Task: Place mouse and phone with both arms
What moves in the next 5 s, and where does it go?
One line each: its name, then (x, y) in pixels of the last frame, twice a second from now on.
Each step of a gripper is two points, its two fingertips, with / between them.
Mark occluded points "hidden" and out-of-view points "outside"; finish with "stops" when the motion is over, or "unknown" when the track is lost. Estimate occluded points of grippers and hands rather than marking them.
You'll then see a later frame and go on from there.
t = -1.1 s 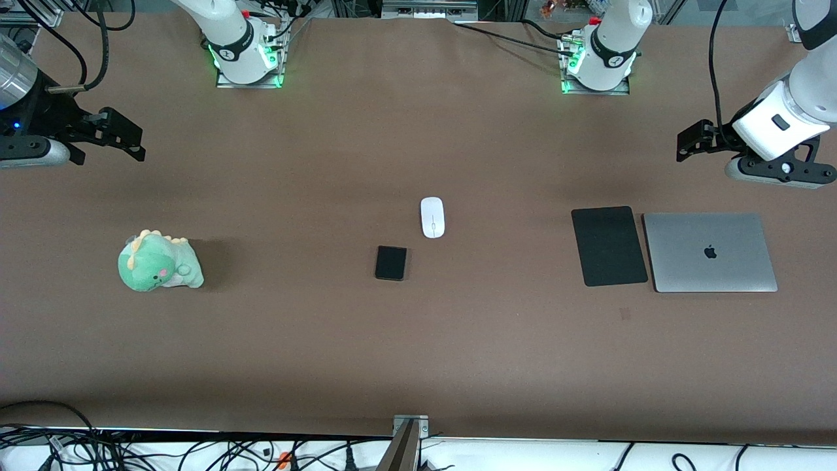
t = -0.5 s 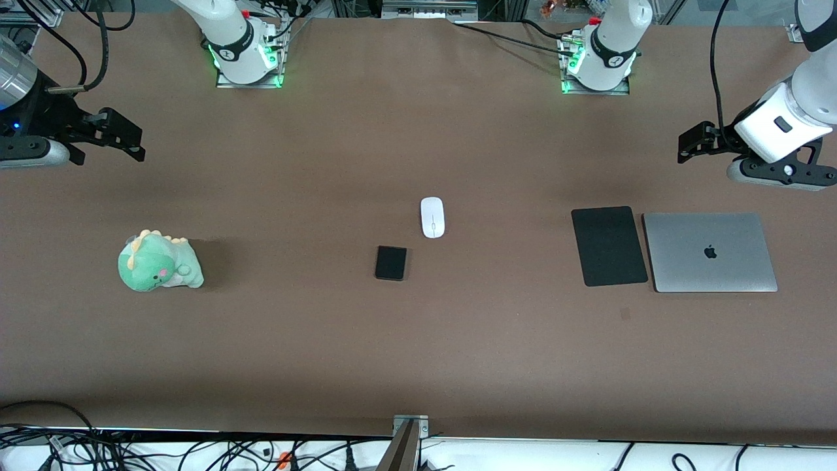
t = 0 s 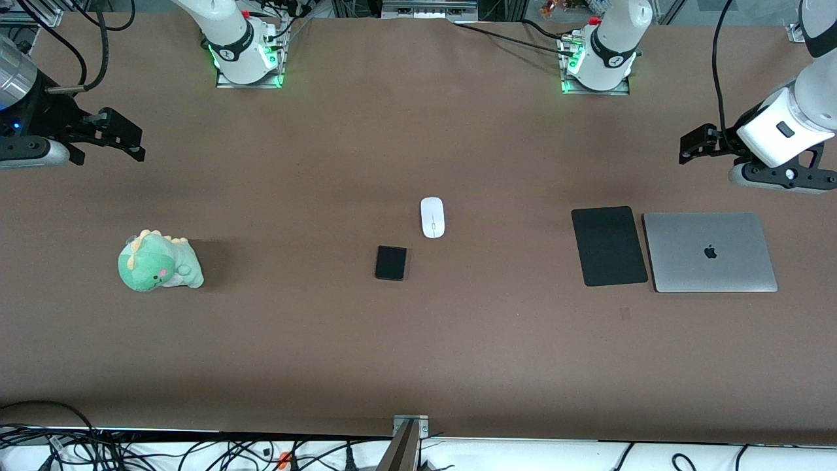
white computer mouse: (433, 217) (433, 217) (433, 217) (433, 217) (433, 217) (433, 217) (433, 217) hidden (646, 250) (633, 250) (625, 249)
robot's left gripper: (682, 159)/(732, 165) (630, 167)/(675, 177) (546, 202)/(585, 211) (442, 209)/(479, 211) (420, 220)/(453, 218) (417, 219)/(447, 217) (427, 225)/(449, 223) (516, 235)/(542, 234) (614, 253)/(640, 256) (619, 255)/(643, 259) (610, 248)/(632, 252)
robot's right gripper: (86, 160)/(140, 157) (86, 160)/(140, 157) (86, 160)/(140, 157) (85, 160)/(140, 157) (85, 160)/(140, 157) (88, 162)/(142, 158) (94, 163)/(148, 158) (121, 194)/(171, 188) (196, 211)/(241, 204) (308, 235)/(347, 237) (356, 257)/(390, 261)

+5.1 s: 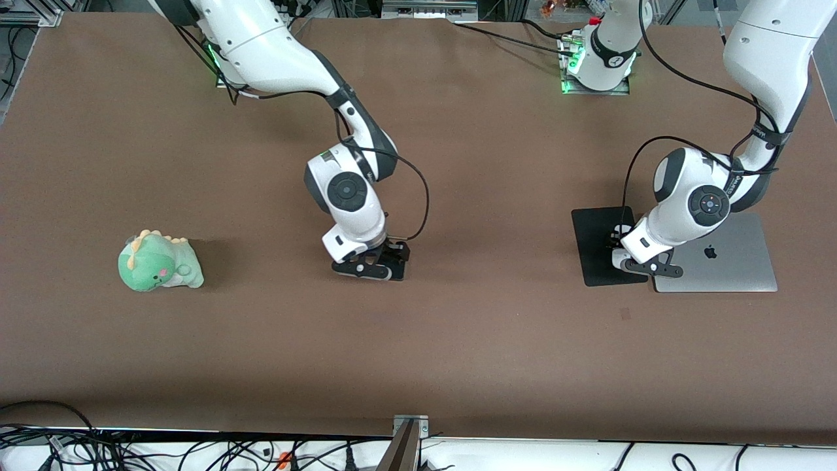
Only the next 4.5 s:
small black phone: (391, 263) (390, 263) (379, 267) (355, 275) (281, 294) (266, 294) (258, 292) stops
robot's left gripper: (610, 248)/(632, 252) (611, 247)/(638, 251) (619, 243)/(656, 249) (640, 226)/(685, 233) (672, 214)/(725, 219) (723, 187)/(781, 186) (709, 160)/(764, 159) (706, 163)/(761, 163) (698, 163)/(753, 163) (698, 163)/(753, 163)
robot's right gripper: (363, 255)/(396, 260) (374, 256)/(406, 263) (376, 259)/(404, 264) (335, 278)/(365, 280) (266, 293)/(297, 291) (241, 288)/(271, 286) (241, 290)/(271, 288) (221, 293)/(260, 291) (178, 246)/(224, 243) (125, 199)/(176, 192)

